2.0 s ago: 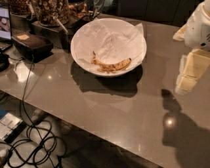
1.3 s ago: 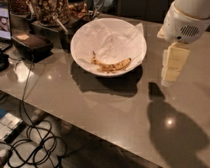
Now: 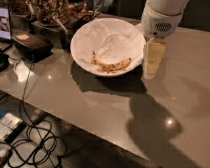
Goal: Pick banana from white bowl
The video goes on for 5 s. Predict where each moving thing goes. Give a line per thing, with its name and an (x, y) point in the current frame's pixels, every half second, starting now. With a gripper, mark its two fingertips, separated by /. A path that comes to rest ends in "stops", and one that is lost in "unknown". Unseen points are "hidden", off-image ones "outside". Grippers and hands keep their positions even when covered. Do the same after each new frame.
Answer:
robot gripper: (149, 77)/(138, 30) (147, 77)/(138, 30) (137, 69)/(129, 26) (129, 64)/(121, 24) (127, 63)/(122, 26) (124, 62)/(122, 27) (120, 61)/(119, 30) (118, 63)/(117, 34) (118, 66)/(117, 38) (119, 68)/(118, 41) (119, 70)/(118, 44)

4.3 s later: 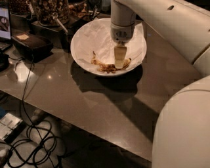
spotted ripe banana: (110, 65) (110, 65) (110, 65) (110, 65) (110, 65) (110, 65) (111, 65) (111, 63) (111, 63) (113, 61) (114, 59)
robot gripper: (119, 68)/(117, 40) (119, 69)/(118, 43) (119, 70)/(118, 45) (118, 71)/(117, 47) (117, 72)/(116, 48) (117, 71)/(117, 53) (116, 70)/(117, 59) (116, 70)/(117, 62) (115, 71)/(116, 62) (118, 69)/(119, 60) (119, 67)/(120, 58)

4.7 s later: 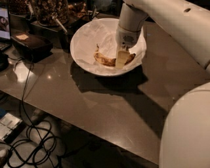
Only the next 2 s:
spotted ripe banana: (114, 60) (114, 58) (110, 58) (105, 58) (101, 56)
robot gripper: (119, 68)/(120, 59) (120, 67)/(120, 57) (117, 67)/(117, 57) (112, 67)/(113, 57) (109, 67)/(110, 56)

